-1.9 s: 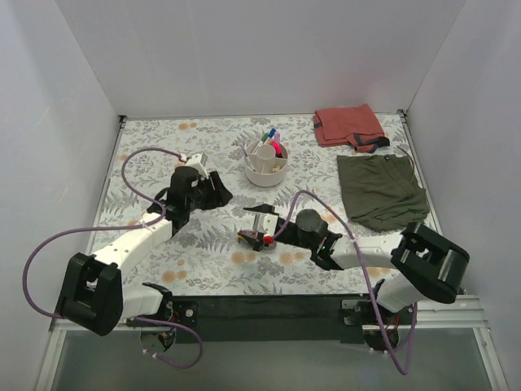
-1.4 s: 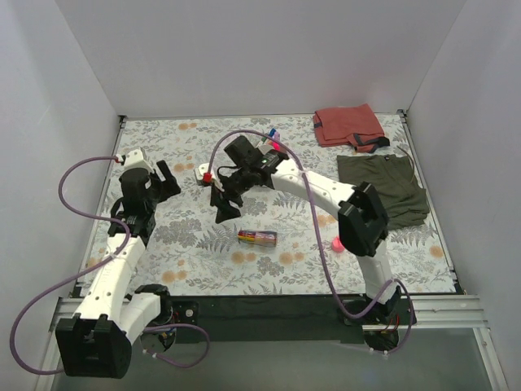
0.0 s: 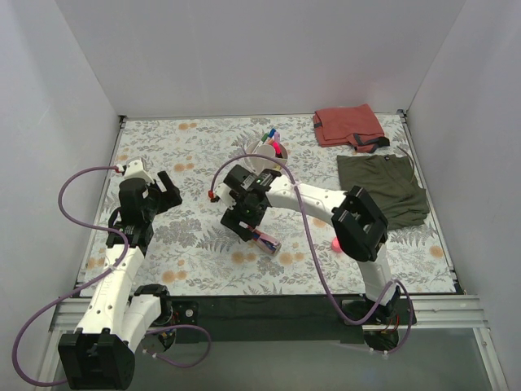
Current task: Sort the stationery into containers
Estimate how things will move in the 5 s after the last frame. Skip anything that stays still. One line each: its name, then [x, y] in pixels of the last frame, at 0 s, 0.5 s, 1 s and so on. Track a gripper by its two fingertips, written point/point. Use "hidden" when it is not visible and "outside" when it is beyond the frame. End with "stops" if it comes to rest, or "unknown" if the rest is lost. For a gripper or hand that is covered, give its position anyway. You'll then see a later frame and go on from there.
clear tube of coloured crayons: [264, 240] [264, 241] [255, 234] [251, 220] [249, 220] [251, 223] [255, 226] [243, 223] [243, 223] [247, 221] [254, 216]
robot's left gripper: [154, 197]/[177, 189] [154, 199]/[178, 191] [156, 201]/[179, 193] [160, 200]/[183, 192] [167, 194]/[189, 186] [170, 192]/[191, 185] [174, 190]/[194, 183] [175, 190]/[195, 184] [160, 187]/[182, 178] [143, 186]/[167, 176] [145, 192]/[169, 182]
robot's right gripper: [244, 240]/[254, 221] [247, 241]/[256, 225] [235, 229]/[240, 220] [237, 208]/[243, 197] [234, 216]/[239, 205] [238, 218]/[244, 208] [242, 221]/[249, 210] [244, 235]/[258, 210] [214, 193]/[223, 165] [223, 228]/[227, 212] [231, 238]/[237, 223]

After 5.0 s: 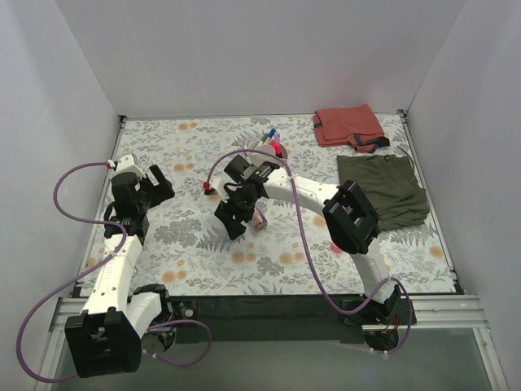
clear tube of coloured crayons: [254, 216] [249, 219] [244, 221] [238, 210] [233, 204] [228, 214] [228, 217] [228, 218] [228, 220] [228, 228] [229, 237]
robot's left gripper: [145, 192]/[169, 182] [148, 193]/[172, 182] [149, 198]/[172, 188] [174, 203]/[186, 197] [212, 210]/[214, 210] [215, 204]/[217, 203] [216, 202]/[218, 202] [217, 211]/[218, 210] stops
robot's right gripper: [231, 238]/[237, 223] [238, 223]/[250, 206] [241, 224]/[245, 218] [249, 231]/[255, 222] [224, 211]/[230, 201] [224, 221]/[229, 211] [225, 227]/[231, 217] [223, 223]/[229, 214] [222, 225]/[228, 215] [222, 235]/[229, 221] [225, 239]/[233, 224]

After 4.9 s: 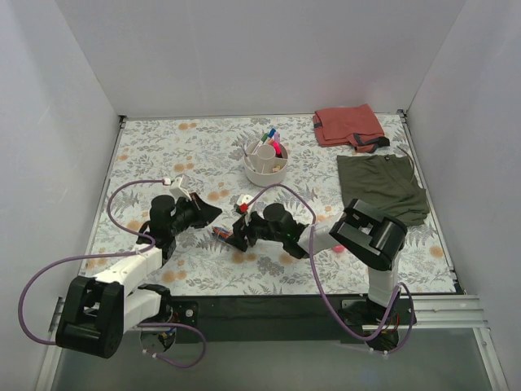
clear tube of coloured crayons: [228, 237] [232, 238] [232, 238] [232, 238] [292, 199] hidden hidden [329, 171] stops
robot's left gripper: [221, 210]/[222, 209] [180, 184]/[195, 178] [164, 198]/[181, 191] [160, 203]/[177, 194] [149, 203]/[161, 195] [166, 203]/[181, 197] [180, 180]/[196, 178] [181, 186]/[200, 181] stops
robot's right gripper: [225, 239]/[233, 225] [208, 226]/[215, 209] [212, 242]/[219, 224] [213, 240]/[217, 227] [219, 228]/[219, 228] [245, 206]/[245, 205] [302, 141]/[322, 137] [320, 148]/[337, 151] [318, 152]/[333, 155] [324, 153]/[338, 156] [323, 161]/[339, 164]

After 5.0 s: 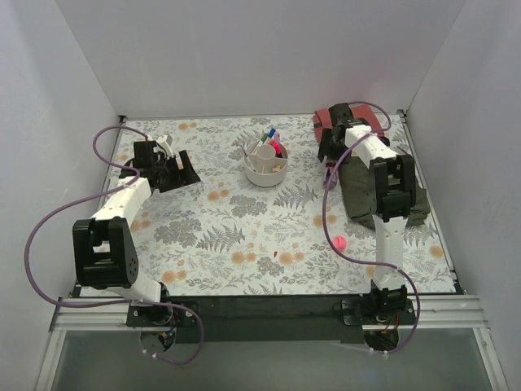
clear tube of coloured crayons: [331, 174] [307, 186] [282, 198] [271, 214] [261, 231] [248, 219] [250, 218] [251, 220] [257, 227] [262, 231] [264, 230]
robot's left gripper: [180, 185]/[200, 179] [180, 184]/[199, 178] [185, 191]/[204, 186] [200, 189]/[218, 186] [232, 211]/[235, 211] [235, 214]/[236, 213] [240, 206]/[241, 205] [244, 203]/[245, 203] [245, 211]/[246, 211] [241, 209]/[243, 209] [188, 200]/[203, 197]
robot's right gripper: [323, 161]/[339, 164] [321, 165]/[330, 167] [273, 170]/[283, 163] [253, 225]/[259, 214] [248, 229]/[254, 218] [237, 213]/[244, 203] [238, 212]/[245, 202] [240, 215]/[247, 205] [243, 221]/[253, 207] [242, 219]/[254, 200] [243, 216]/[246, 194]

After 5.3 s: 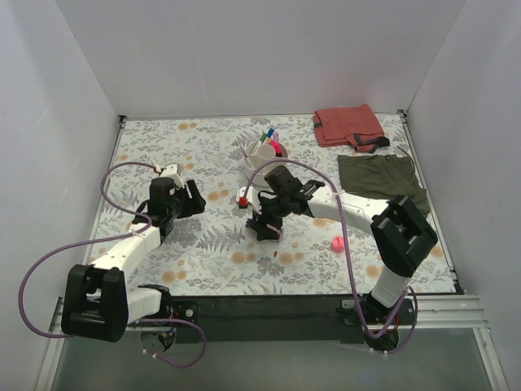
clear tube of coloured crayons: [265, 229] [266, 230] [265, 231] [258, 228] [252, 217] [239, 211] [237, 219] [236, 222] [239, 224] stops
robot's left gripper: [188, 204]/[204, 201] [188, 203]/[206, 200] [189, 203]/[207, 200] [186, 204]/[204, 200] [185, 213]/[201, 206] [218, 212]/[223, 210] [227, 217]/[228, 216] [233, 213]/[234, 214] [234, 220]/[235, 221] [236, 224]/[237, 225] [234, 208]/[235, 208]
robot's right gripper: [257, 239]/[257, 221] [264, 238]/[266, 221] [271, 241]/[275, 224] [271, 238]/[275, 225] [251, 228]/[256, 215] [234, 219]/[241, 208] [233, 228]/[239, 217] [231, 231]/[238, 220] [229, 235]/[237, 222] [229, 239]/[237, 223] [231, 234]/[238, 222]

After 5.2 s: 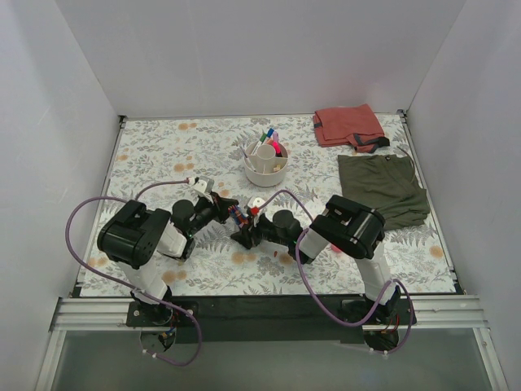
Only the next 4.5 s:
robot's left gripper: [238, 201]/[239, 201] [241, 205]/[242, 206] [242, 207]/[243, 207] [251, 203]/[251, 204] [250, 210]/[251, 211] [246, 208]/[247, 209] [243, 208]/[243, 209] [233, 204]/[240, 209] [204, 189]/[220, 190] [192, 182]/[210, 183]
robot's right gripper: [231, 234]/[238, 222] [228, 235]/[236, 219] [228, 237]/[237, 218] [229, 235]/[238, 216] [232, 236]/[241, 215] [229, 232]/[238, 211] [227, 233]/[235, 211] [226, 234]/[236, 210] [233, 237]/[242, 213] [262, 243]/[269, 217]

